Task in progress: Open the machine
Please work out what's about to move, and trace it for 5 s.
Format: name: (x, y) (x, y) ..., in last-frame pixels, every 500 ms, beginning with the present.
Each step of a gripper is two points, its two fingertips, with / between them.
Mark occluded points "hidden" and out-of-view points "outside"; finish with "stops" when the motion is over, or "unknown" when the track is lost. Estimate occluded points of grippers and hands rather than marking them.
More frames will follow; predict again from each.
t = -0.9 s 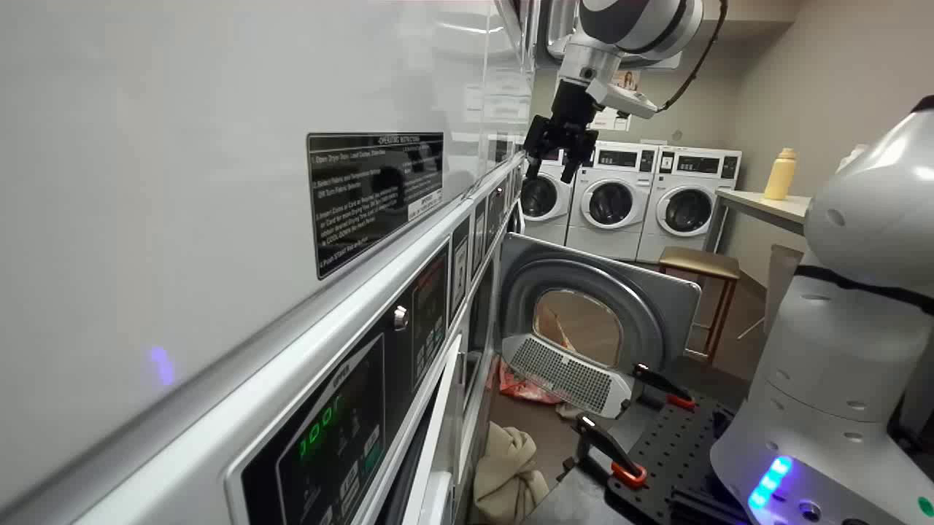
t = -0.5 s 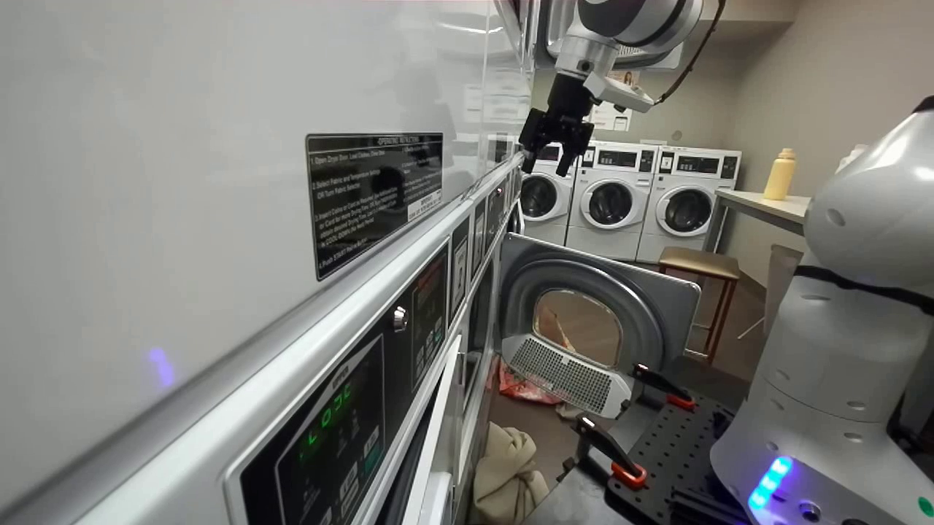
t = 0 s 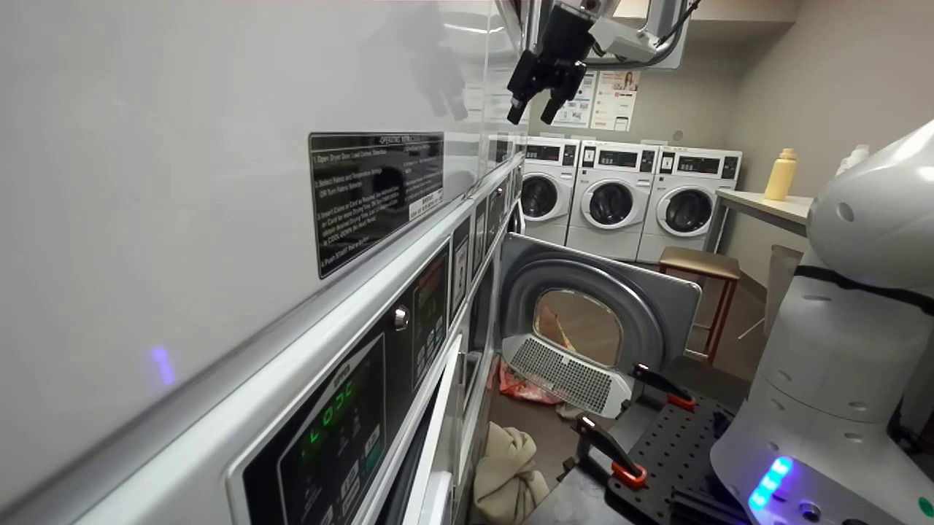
dryer door with window: (508, 12) (508, 12) (508, 12) (508, 12) (510, 10) (516, 8) (530, 7) (563, 6) (601, 6) (633, 5) (632, 4)
gripper: (543, 119)/(513, 119) (540, 33)/(507, 37) outside outside outside outside outside outside outside outside outside

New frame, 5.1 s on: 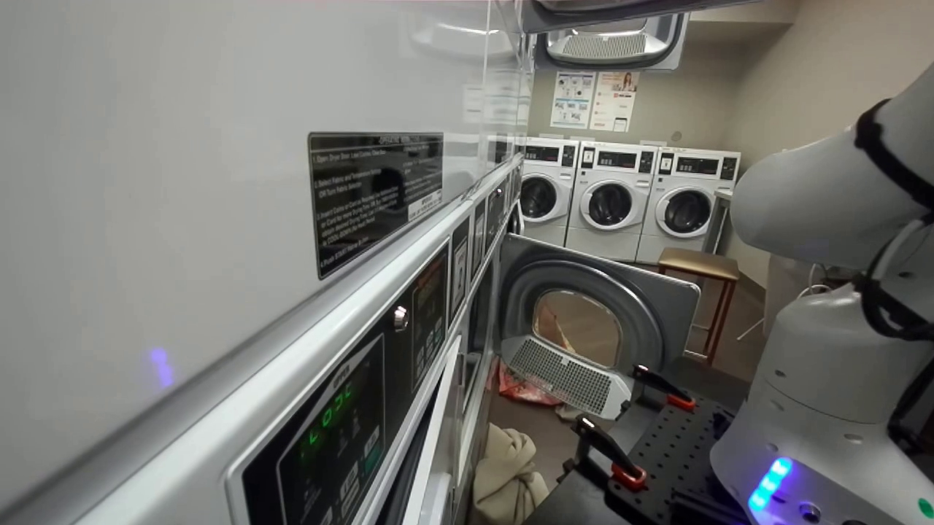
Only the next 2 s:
dryer door with window: (630, 4) (598, 6) (614, 5) (635, 5) (649, 4)

